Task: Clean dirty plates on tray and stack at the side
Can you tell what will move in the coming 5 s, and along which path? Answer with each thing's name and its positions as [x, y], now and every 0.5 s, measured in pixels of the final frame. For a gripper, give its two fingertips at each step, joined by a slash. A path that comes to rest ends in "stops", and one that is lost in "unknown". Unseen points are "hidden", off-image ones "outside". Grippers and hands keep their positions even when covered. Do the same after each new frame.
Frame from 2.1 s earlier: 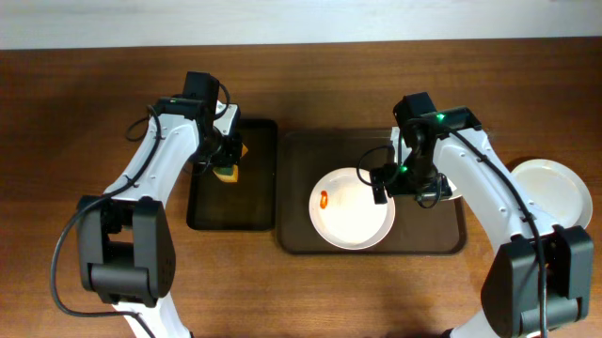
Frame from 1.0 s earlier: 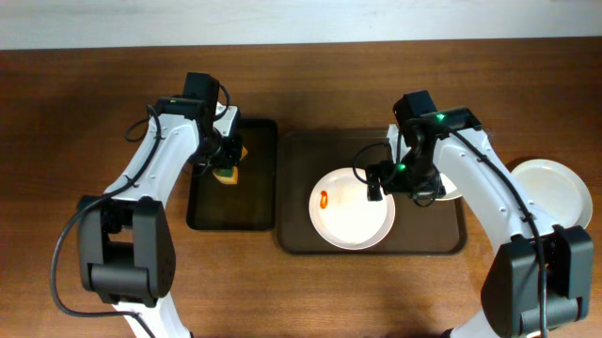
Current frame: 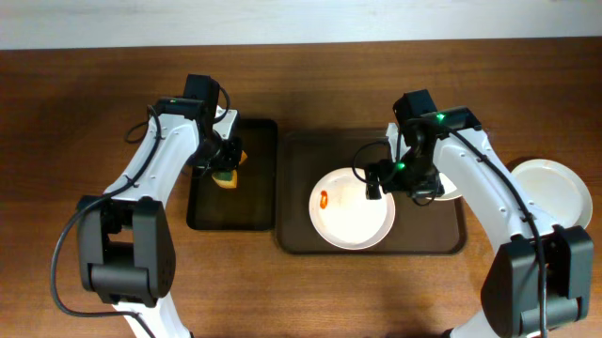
green and yellow sponge: [229, 168] [229, 168] [232, 165] [260, 157] [316, 175] [323, 186] [332, 193] [336, 202] [241, 161] [235, 171] [233, 173]
pinkish white plate: [352, 208] [352, 208] [350, 208] [345, 204] [343, 205] [343, 205] [343, 205] [343, 205] [345, 207] [367, 179] [380, 163]
robot's left gripper: [233, 166]/[235, 166] [232, 166]/[235, 166] [233, 165]/[236, 166] [268, 151]/[268, 151] [321, 175]/[321, 175] [330, 184]/[330, 184] [340, 195]/[340, 195] [340, 199]/[340, 199] [246, 158]/[246, 158] [241, 171]/[241, 171] [240, 170]/[241, 170]
robot's right gripper: [368, 196]/[410, 194] [386, 197]/[405, 200] [389, 221]/[394, 223] [383, 220]/[383, 220] [382, 222]/[382, 222] [382, 222]/[382, 222] [382, 222]/[382, 222] [382, 222]/[382, 222] [379, 223]/[386, 226] [404, 191]/[404, 191] [402, 153]/[403, 153]

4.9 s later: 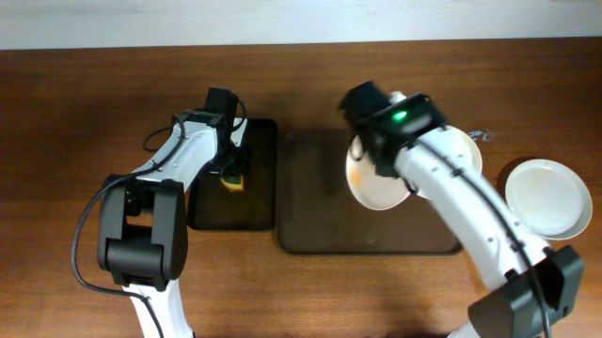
green and yellow sponge: [233, 173] [233, 173] [233, 173] [233, 173] [233, 173] [233, 173] [233, 173] [233, 173] [233, 173] [244, 164] [263, 150]
pinkish white plate: [381, 170] [374, 137] [536, 150] [549, 192] [553, 202] stops
cream white plate: [438, 161] [438, 161] [438, 161] [438, 161] [437, 161] [378, 186] [362, 193] [360, 194] [357, 188] [355, 183] [355, 182]
robot's left gripper: [241, 170]/[241, 170] [240, 170]/[242, 170] [240, 170]/[242, 170] [239, 170]/[243, 170] [238, 170]/[244, 170] [238, 170]/[244, 170] [238, 170]/[244, 170] [237, 169]/[245, 170] [237, 170]/[245, 170] [237, 160]/[237, 160] [225, 154]/[225, 154]
robot's right gripper: [418, 158]/[418, 158] [408, 147]/[408, 147] [576, 183]/[576, 184] [527, 157]/[555, 189] [459, 166]/[484, 179] [408, 195]/[408, 195] [387, 192]/[410, 194] [389, 180]/[403, 182] [395, 184]/[397, 184] stops

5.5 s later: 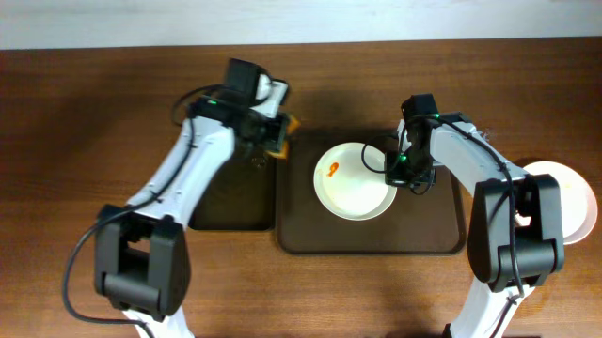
green and yellow sponge: [281, 136] [337, 162] [333, 168] [336, 159] [250, 158] [229, 162] stops
cream white plate: [355, 181] [354, 183] [354, 184] [354, 186] [355, 186] [356, 187] [360, 157] [331, 136] [376, 138] [537, 165] [555, 204]
robot's left gripper: [288, 134]/[288, 134] [339, 160]/[339, 160] [338, 173]/[338, 173] [356, 182]/[356, 182] [244, 147]/[244, 147] [213, 164]/[251, 162] stops
robot's right gripper: [394, 185]/[395, 185] [394, 187]/[394, 187] [394, 188]/[394, 188] [394, 188]/[394, 188] [393, 188]/[395, 189] [391, 193]/[399, 193] [417, 142]/[418, 142] [348, 135]/[348, 134] [408, 127]/[408, 127] outside [592, 167]/outside

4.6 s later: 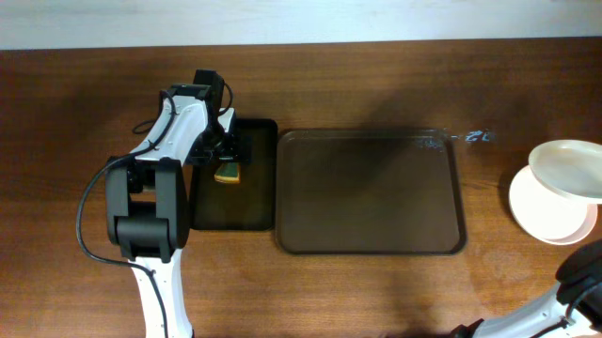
cream white plate: [574, 171] [555, 204] stops
robot's left gripper: [212, 164]/[251, 163] [212, 164]/[251, 163] [212, 164]/[251, 163] [212, 164]/[251, 163] [211, 164]/[250, 163] [211, 164]/[250, 163] [211, 164]/[250, 163] [195, 128]/[240, 128] [67, 267]/[151, 277] [66, 220]/[152, 225] [131, 202]/[194, 208]
robot's right gripper: outside [549, 144]/[579, 180] [445, 123]/[483, 147] [466, 152]/[528, 151] [479, 215]/[553, 202] [409, 213]/[458, 205] stops

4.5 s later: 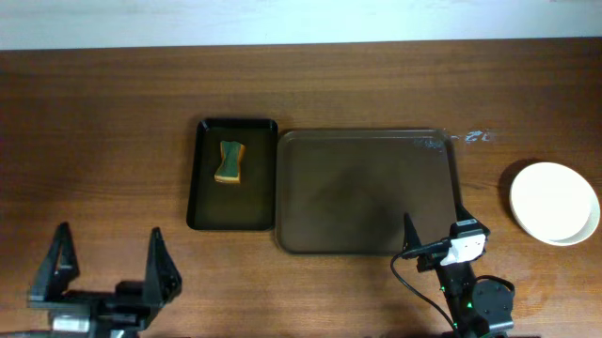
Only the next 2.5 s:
robot's left gripper: [66, 220]/[152, 225] [131, 202]/[194, 208] [160, 215]/[210, 216] stops

